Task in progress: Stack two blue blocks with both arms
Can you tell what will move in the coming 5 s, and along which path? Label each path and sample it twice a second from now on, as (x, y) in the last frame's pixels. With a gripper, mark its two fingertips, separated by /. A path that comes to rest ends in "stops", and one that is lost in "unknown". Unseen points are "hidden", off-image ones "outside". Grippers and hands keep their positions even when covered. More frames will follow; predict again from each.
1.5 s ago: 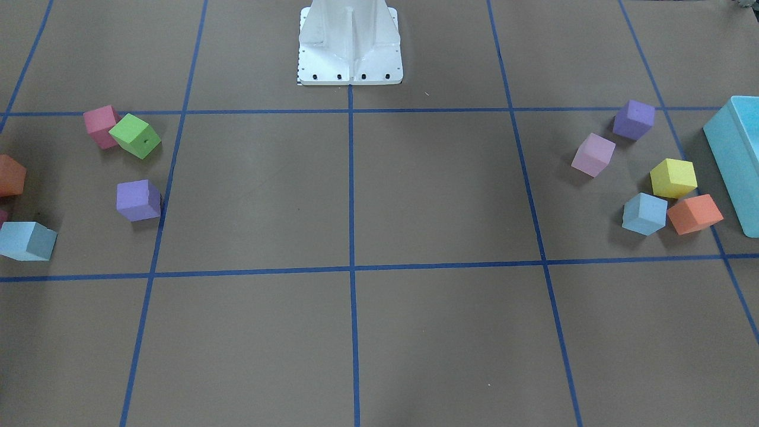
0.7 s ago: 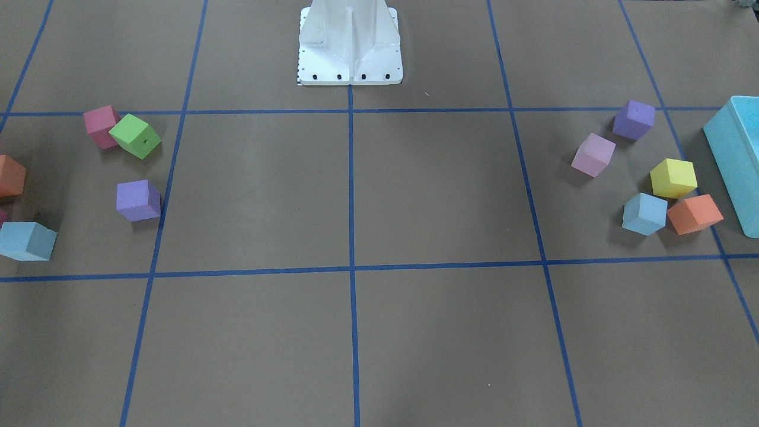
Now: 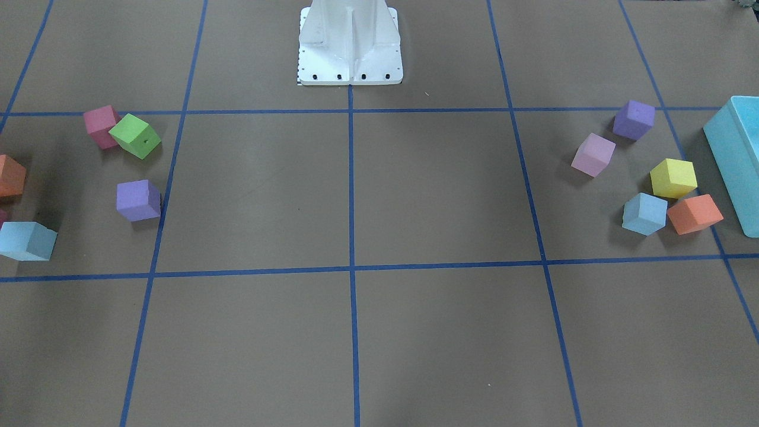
light blue block: (27, 241) (27, 241) (27, 241) (27, 241) (27, 241) (27, 241) (26, 241) (25, 241) (29, 239) (35, 237) (41, 234)
robot's right gripper: outside outside (16, 260)/outside (23, 260)/outside (25, 256)/outside (26, 249)/outside (28, 244)/outside (34, 245)/outside (34, 247)/(1, 252) (38, 248)/(8, 253) (45, 243)/(13, 249)

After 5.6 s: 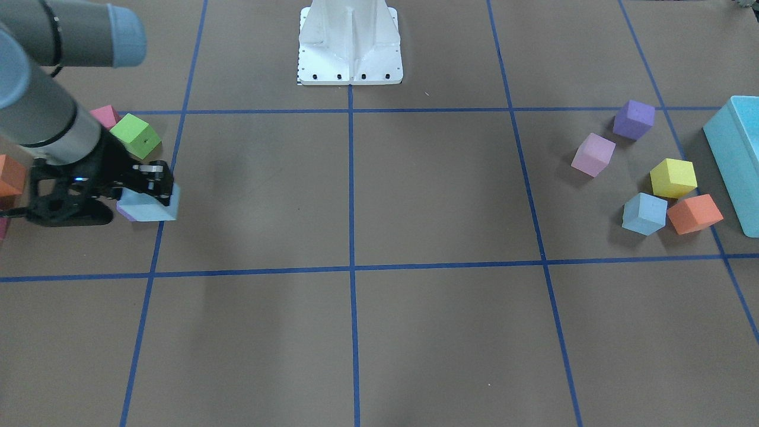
light blue block: (151, 202) (271, 194) (324, 204) (347, 210) stops
robot's left gripper: outside outside outside outside outside outside outside outside/(756, 200) (753, 230)/(707, 218) (725, 244)/(682, 231) (712, 247)/(671, 233)
robot's right gripper: (180, 203)/(146, 205) (295, 196)/(266, 197) (346, 212)/(319, 213) (358, 214)/(333, 216) (367, 212)/(334, 213) (360, 226)/(315, 230) (248, 285)/(192, 293) outside outside outside outside

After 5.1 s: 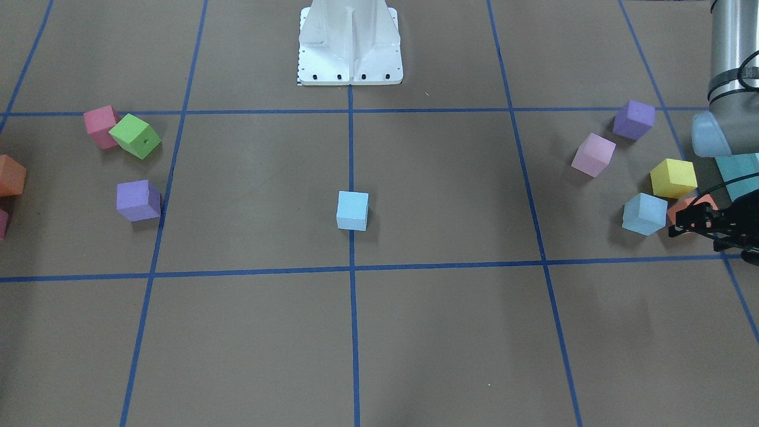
light blue block: (644, 213) (644, 213) (644, 213) (644, 213) (644, 213) (644, 213) (644, 214) (645, 214) (646, 215) (593, 211) (527, 206)
robot's left gripper: (711, 246)/(670, 233) (697, 240)/(657, 228) (685, 237)/(646, 227) (677, 234)/(638, 224) (666, 226)/(628, 216) (665, 224)/(627, 214) (664, 223)/(628, 215) (658, 221)/(627, 213) (655, 221)/(628, 214) (641, 227)/(615, 221) (583, 229)/(553, 226)

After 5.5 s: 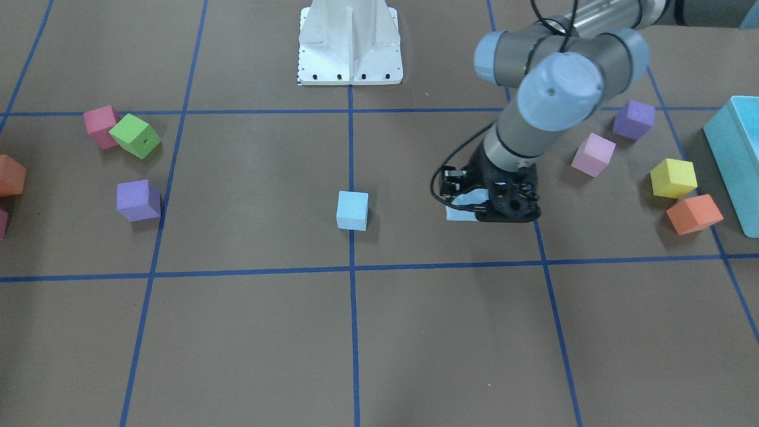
light blue block: (466, 202) (380, 191) (358, 193) (351, 194) stops
robot's left gripper: (469, 201)/(438, 200) (388, 198)/(356, 197) (365, 199)/(335, 197) (366, 198)/(336, 196) (365, 196)/(336, 193) (363, 197)/(334, 194) (363, 199)/(333, 197) (364, 201)/(335, 199) (366, 206)/(335, 203) (371, 205)/(328, 201) (372, 203)/(325, 197)

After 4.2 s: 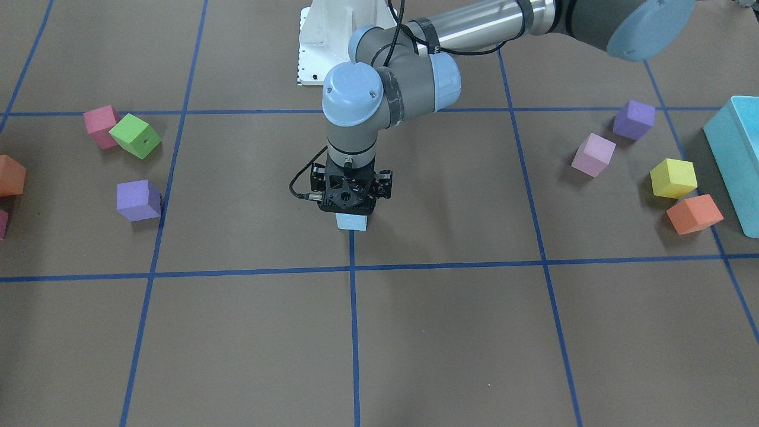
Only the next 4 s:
robot's left gripper: (369, 206)/(331, 203) (370, 204)/(325, 199) (385, 202)/(335, 195) (513, 218)/(460, 206) (705, 227)/(650, 214) outside outside outside outside

